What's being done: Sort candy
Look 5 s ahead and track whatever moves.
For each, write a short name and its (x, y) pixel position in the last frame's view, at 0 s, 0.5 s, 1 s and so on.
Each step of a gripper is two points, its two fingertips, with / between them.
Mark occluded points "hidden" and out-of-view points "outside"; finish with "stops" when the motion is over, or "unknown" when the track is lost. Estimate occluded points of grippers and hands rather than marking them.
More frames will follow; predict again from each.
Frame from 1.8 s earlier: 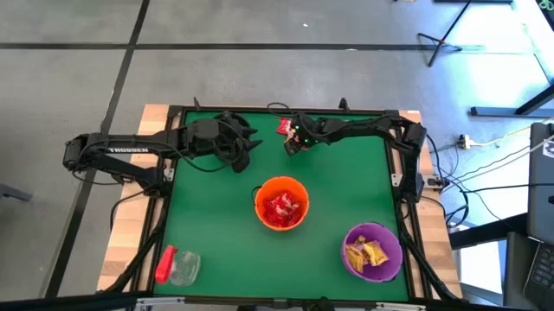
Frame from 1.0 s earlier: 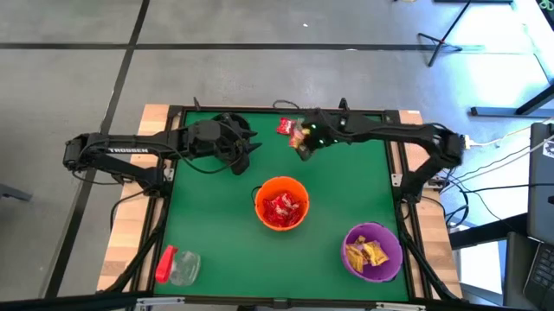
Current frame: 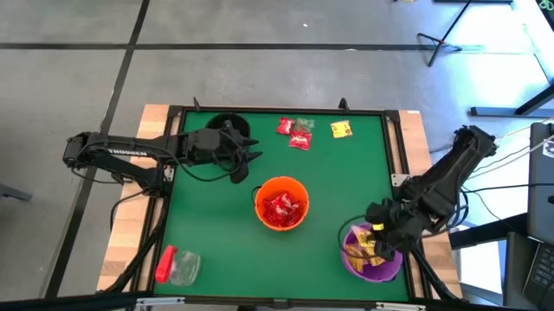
yellow candy packet: (364, 237) (367, 242) (371, 247) (371, 247) (371, 247) (371, 247) (371, 247) (371, 247) hidden hidden (371, 247)
yellow candy packet: (341, 129) hidden hidden (341, 129) (339, 128) (338, 130) (346, 155) (357, 206) (366, 245) (363, 248) (363, 249)
robot's right gripper: (368, 239)/(369, 236) (348, 212)/(352, 201) (331, 143)/(340, 137) (338, 134)/(348, 130) (335, 139)/(345, 135) (343, 140)/(343, 140) (348, 159)/(348, 159) (366, 214)/(366, 214) (377, 254)/(377, 252) (356, 245)/(357, 237) (316, 156)/(322, 149)

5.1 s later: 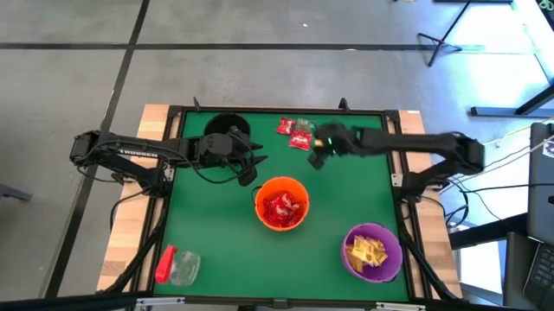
robot's right gripper: (312, 149)/(317, 143) (302, 134)/(307, 129) (301, 130)/(305, 125) (300, 132)/(311, 122) (301, 139)/(312, 130) (299, 130)/(305, 126) (304, 132)/(306, 129) (301, 131)/(301, 131) (302, 131)/(308, 125) (306, 136)/(311, 132) (307, 130)/(308, 129)

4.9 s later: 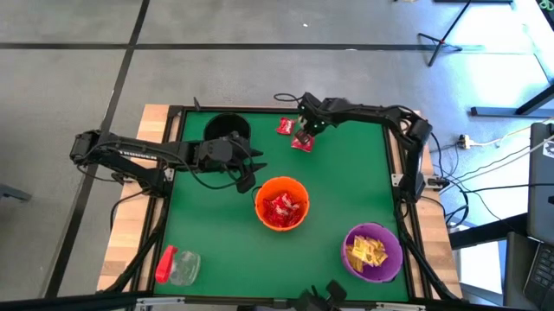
clear-wrapped brown candy: hidden (284, 143) (271, 164) (269, 168) (269, 168) (269, 168) hidden hidden (240, 134) hidden hidden
robot's left gripper: (263, 155)/(266, 164) (261, 151)/(264, 161) (265, 157)/(266, 168) (269, 165)/(269, 176) (269, 166)/(269, 174) (268, 169)/(268, 169) (266, 164)/(266, 164) (242, 138)/(242, 138) (234, 133)/(235, 134) (233, 125)/(239, 133) (250, 133)/(254, 143)
robot's right gripper: (308, 131)/(309, 131) (290, 147)/(290, 146) (273, 171)/(273, 170) (273, 168)/(273, 168) (273, 168)/(273, 167) (273, 168)/(273, 168) (273, 172)/(275, 161) (277, 165)/(282, 149) (279, 161)/(285, 146) (292, 137)/(300, 124) (305, 120)/(315, 113)

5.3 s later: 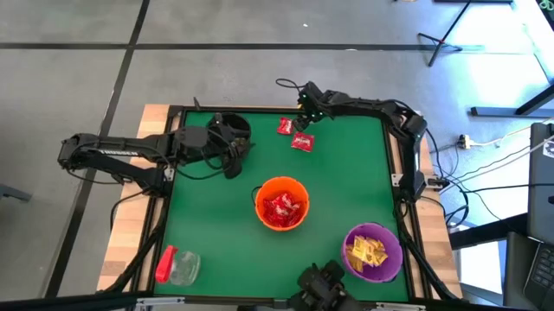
clear-wrapped brown candy: hidden hidden hidden (287, 135) (282, 145) (275, 155) (273, 156) (272, 157) (269, 155) (254, 144) (234, 133)
robot's left gripper: (251, 133)/(255, 143) (252, 138)/(256, 148) (252, 139)/(256, 149) (251, 141)/(254, 151) (263, 154)/(265, 166) (266, 153)/(268, 167) (268, 153)/(269, 165) (268, 157)/(269, 162) (268, 157)/(268, 157) (255, 147)/(255, 147) (231, 134)/(231, 134)
robot's right gripper: (300, 120)/(310, 113) (303, 128)/(312, 122) (309, 128)/(309, 128) (302, 130)/(302, 130) (284, 148)/(284, 148) (280, 153)/(280, 153) (278, 154)/(278, 154) (275, 158)/(275, 158) (275, 160)/(275, 159) (285, 157)/(288, 149) (291, 162)/(293, 154)

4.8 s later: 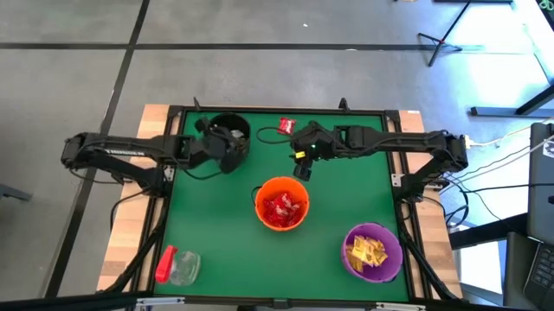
red candy packet: hidden (303, 142) (303, 142) (303, 142) (303, 141) (302, 140) (301, 140) (298, 148) (290, 177) (284, 205) (288, 209)
robot's left gripper: (234, 135)/(234, 135) (227, 131)/(227, 131) (231, 128)/(231, 128) (227, 125)/(232, 129) (233, 124)/(239, 130) (238, 131)/(243, 138) (238, 132)/(243, 139) (238, 132)/(243, 139) (238, 132)/(243, 139) (239, 136)/(244, 143) (240, 137)/(244, 144)
robot's right gripper: (290, 156)/(293, 147) (297, 161)/(300, 153) (306, 152)/(310, 146) (307, 152)/(311, 146) (303, 148)/(310, 139) (301, 146)/(309, 137) (304, 149)/(309, 144) (309, 146)/(310, 145) (294, 178)/(294, 176) (291, 204)/(291, 201) (290, 204)/(289, 194)

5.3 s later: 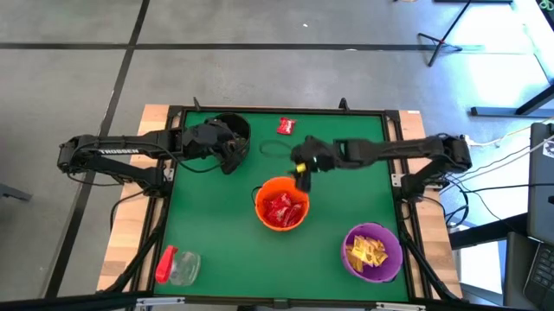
small red candy packet: (286, 126) (286, 126) (286, 126) (285, 126) (285, 129) (285, 140) (283, 160) (276, 210) stops
robot's left gripper: (240, 137)/(244, 144) (239, 135)/(243, 143) (240, 137)/(243, 145) (240, 138)/(244, 146) (241, 141)/(245, 149) (242, 142)/(245, 151) (242, 142)/(245, 151) (243, 146)/(247, 155) (245, 148)/(248, 157) (220, 144)/(220, 151) (208, 159)/(208, 159)
robot's right gripper: (287, 173)/(290, 161) (286, 138)/(292, 129) (279, 134)/(288, 122) (284, 133)/(295, 125) (287, 132)/(289, 131) (294, 134)/(294, 133) (291, 158)/(291, 158) (287, 208)/(287, 208) (289, 199)/(289, 186) (310, 169)/(311, 164) (339, 162)/(339, 161)

